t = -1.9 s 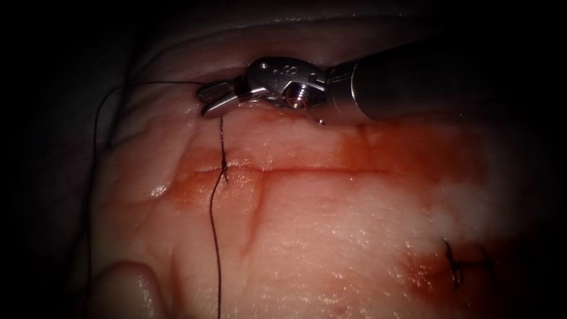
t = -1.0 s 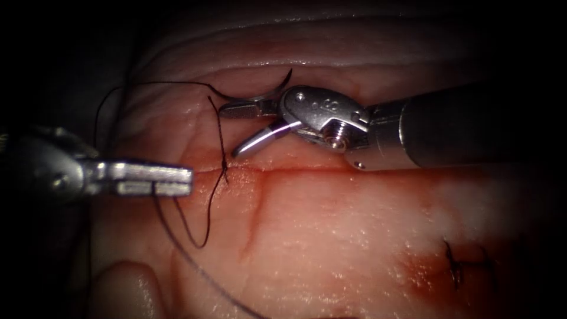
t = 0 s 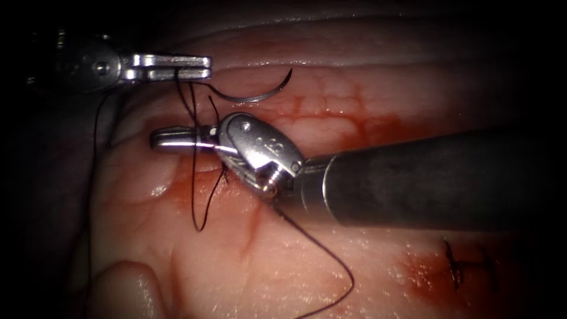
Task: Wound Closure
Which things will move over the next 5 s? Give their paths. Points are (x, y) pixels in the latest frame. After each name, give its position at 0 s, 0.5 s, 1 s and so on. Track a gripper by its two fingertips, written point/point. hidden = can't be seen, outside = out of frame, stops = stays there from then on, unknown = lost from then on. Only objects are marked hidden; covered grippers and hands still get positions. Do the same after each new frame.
long black suture thread: (191, 188) (192, 188) (193, 188) (198, 191) (202, 196) (204, 199) (204, 199) (202, 195) (197, 184) (191, 173) (185, 164)
short black suture tail piece: (215, 108) (215, 108) (215, 108) (215, 108) (216, 108) (217, 109) (216, 108) (218, 113) (222, 125) (226, 136) (228, 154)
left gripper: (212, 62)/(212, 74) (208, 79)/(208, 89) (205, 95)/(204, 104) (202, 124)/(200, 134) (224, 164)/(222, 174) (227, 181)/(224, 191) (227, 183)/(225, 192) (222, 163)/(220, 173) (210, 115)/(209, 125) (198, 66)/(197, 76) outside
right gripper: (151, 136)/(151, 144) (162, 124)/(161, 131) (173, 112)/(172, 119) (193, 106)/(192, 114) (194, 103)/(188, 115) (209, 96)/(183, 123) (213, 94)/(186, 118) (211, 101)/(188, 121) (210, 112)/(197, 125) (209, 123)/(205, 130) (215, 143)/(211, 150)

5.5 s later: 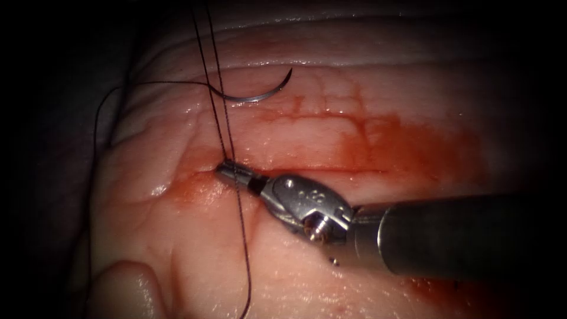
long black suture thread: (179, 155) (173, 155) (163, 155) (158, 155) (165, 156) (173, 156) stops
short black suture tail piece: (230, 171) (229, 182) (226, 196) (229, 198) (231, 199) (233, 200) stops
right gripper: (221, 162)/(217, 169) (221, 171)/(217, 179) (213, 184)/(208, 192) (215, 187)/(211, 196) (229, 173)/(220, 192) (244, 160)/(229, 188) (258, 146)/(238, 183) (231, 131)/(209, 170) (218, 125)/(194, 164) (207, 123)/(184, 163) (196, 122)/(173, 162)

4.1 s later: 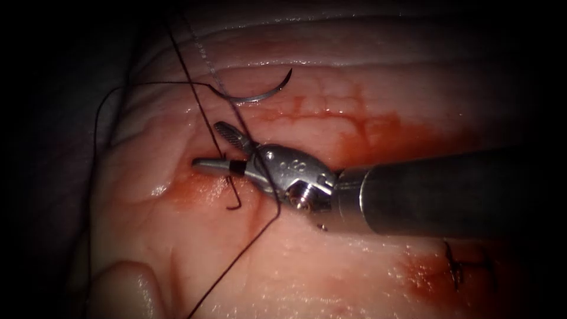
long black suture thread: (176, 157) (176, 157) (176, 157) (181, 158) (203, 163) (226, 167) (255, 176) (292, 200) (307, 211) (299, 207) (297, 206)
left gripper: outside outside outside outside outside outside (517, 23)/(515, 31) (500, 78)/(497, 86) (450, 89)/(438, 165) (313, 122)/(309, 200) (260, 172)/(260, 211)
right gripper: (216, 124)/(192, 163) (205, 123)/(182, 162) (193, 122)/(171, 162) (205, 118)/(184, 158) (311, 106)/(290, 144) (417, 94)/(396, 130) (480, 97)/(460, 133) outside (514, 40)/(492, 70) (434, 48)/(407, 86) (397, 68)/(369, 108)

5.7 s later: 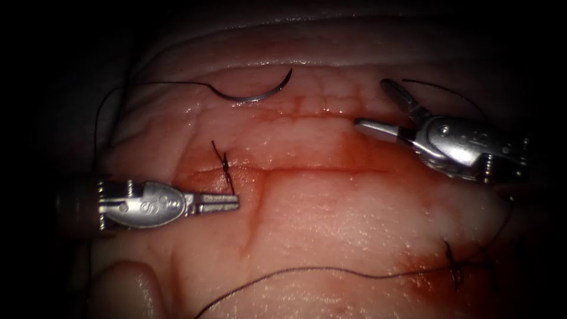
short black suture tail piece: (233, 201) (210, 180) (208, 178) (210, 180) (210, 184) (210, 187) (201, 200) (199, 225) (200, 239) stops
left gripper: (238, 198)/(238, 207) (215, 177)/(215, 186) (213, 174)/(213, 183) (215, 177)/(215, 186) (216, 181)/(216, 189) (217, 184)/(217, 192) (206, 198)/(206, 206) (204, 223)/(204, 232) (207, 226)/(207, 255) (203, 165)/(207, 229) (257, 75)/(275, 128)
right gripper: (382, 82)/(354, 122) (303, 136)/(286, 183) (243, 152)/(231, 201) (209, 145)/(199, 195) (185, 141)/(177, 184) (177, 146)/(170, 175) (200, 145)/(191, 183) (267, 138)/(257, 191) (319, 124)/(306, 177) (339, 116)/(323, 169) (381, 105)/(364, 158)

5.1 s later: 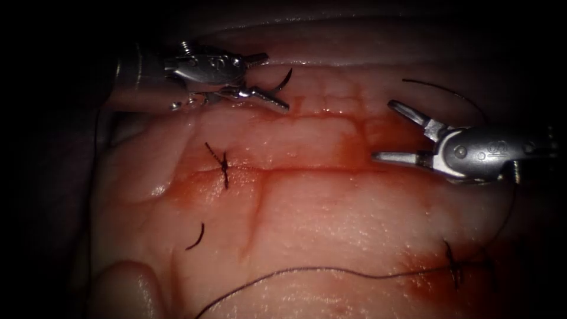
curved suture needle: (258, 94) (258, 94) (258, 94) (261, 79) (234, 120) (226, 144) (219, 168) (231, 172) (244, 176) (252, 179) (253, 181)
left gripper: (268, 57)/(289, 108) (276, 51)/(296, 94) (280, 80)/(294, 109) (283, 87)/(281, 91) (265, 133)/(264, 147) (256, 165)/(255, 178) (248, 197)/(245, 209) (261, 202)/(258, 214) (273, 207)/(271, 219) (282, 211)/(279, 223) (285, 213)/(281, 226)
right gripper: (389, 103)/(372, 156) (388, 113)/(373, 165) (383, 116)/(368, 167) (383, 116)/(368, 167) (385, 99)/(367, 144) (337, 113)/(330, 150) (288, 126)/(294, 157) (265, 131)/(275, 161) (243, 137)/(257, 165) (228, 145)/(242, 169) (225, 156)/(232, 171)

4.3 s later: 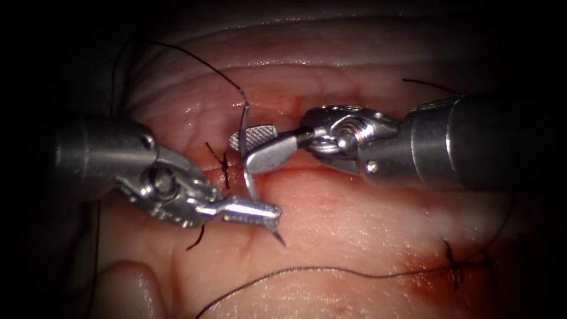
curved suture needle: (252, 178) (253, 180) (254, 182) (260, 161) (267, 143) (274, 129) (275, 120) (266, 116) (260, 114) (259, 116) (257, 135)
long black suture thread: (298, 197) (298, 197) (299, 198) (301, 195) (303, 195) (303, 196) (302, 199) (300, 202) (299, 205) (299, 207) (299, 213)
left gripper: (281, 210)/(278, 222) (283, 212)/(280, 225) (286, 214)/(283, 228) (258, 183)/(255, 234) (243, 167)/(241, 225) (246, 172)/(247, 194) (254, 179)/(256, 188) (259, 185)/(260, 198) (259, 192)/(261, 206) (256, 195)/(259, 210) (249, 197)/(253, 213)
right gripper: (229, 140)/(245, 167) (226, 152)/(236, 170) (222, 163)/(227, 173) (232, 138)/(235, 147) (243, 115)/(244, 125) (255, 93)/(253, 107) (258, 84)/(255, 98) (249, 83)/(246, 98) (244, 83)/(241, 99) (242, 87)/(239, 102) (241, 108)/(239, 122)

